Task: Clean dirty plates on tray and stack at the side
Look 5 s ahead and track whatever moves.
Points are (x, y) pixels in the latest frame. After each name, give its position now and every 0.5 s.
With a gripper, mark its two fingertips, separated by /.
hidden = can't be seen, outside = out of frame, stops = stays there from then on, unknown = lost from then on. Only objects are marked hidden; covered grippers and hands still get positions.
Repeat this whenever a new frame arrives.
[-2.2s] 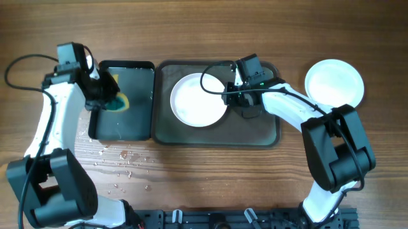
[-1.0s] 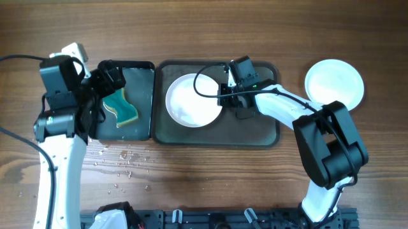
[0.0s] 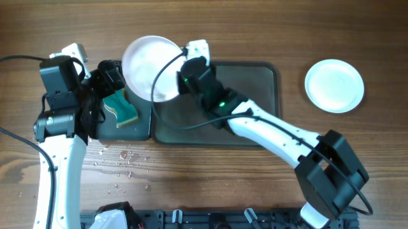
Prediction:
white plate: (154, 69) (137, 49) (130, 51) (126, 57) (159, 61) (238, 61) (316, 62) (328, 68) (331, 76) (333, 84) (326, 82)
robot's right gripper: (185, 62)/(185, 62) (169, 36)/(169, 36) (164, 43)/(164, 43) (140, 46)/(140, 46) (170, 45)/(171, 45) (228, 48)/(228, 48) (344, 73)/(344, 74) (364, 92)/(364, 92) (359, 87)/(373, 98) (355, 92)/(368, 99) (343, 91)/(348, 93)

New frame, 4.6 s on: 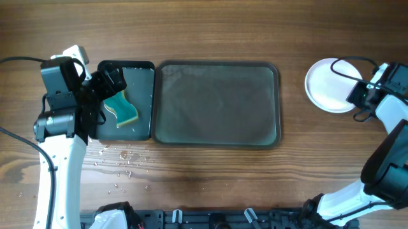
white plate: (333, 85) (325, 82) (317, 78) (312, 76) stops
robot's right gripper: (353, 94)/(366, 101) (341, 90)/(345, 92) (331, 83)/(341, 88) (267, 69)/(267, 69) (189, 120)/(189, 120) (169, 135)/(169, 135) (167, 141)/(167, 141) (167, 143)/(167, 143) (166, 119)/(171, 115) (194, 75)/(222, 62) (194, 75)/(222, 61)

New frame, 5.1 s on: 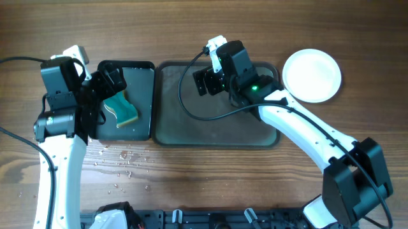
robot's left gripper: (91, 81)/(120, 68) (91, 81)/(120, 68) (91, 81)/(120, 68) (91, 81)/(120, 68) (91, 81)/(120, 68) (91, 81)/(120, 68) (91, 81)/(120, 68) (91, 81)/(120, 68) (77, 78)/(112, 67) (76, 116)/(113, 107) (99, 143)/(131, 136)
robot's right gripper: (194, 75)/(222, 61) (197, 64)/(227, 50) (267, 55)/(311, 39) (298, 107)/(336, 102) (300, 112)/(338, 107) (288, 119)/(323, 114) stops

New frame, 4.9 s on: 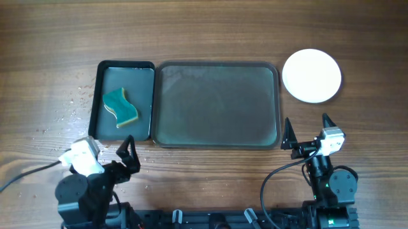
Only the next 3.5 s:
robot's left gripper: (99, 146)/(130, 137) (88, 111)/(125, 114) (105, 117)/(136, 116) (107, 120)/(142, 122) stops

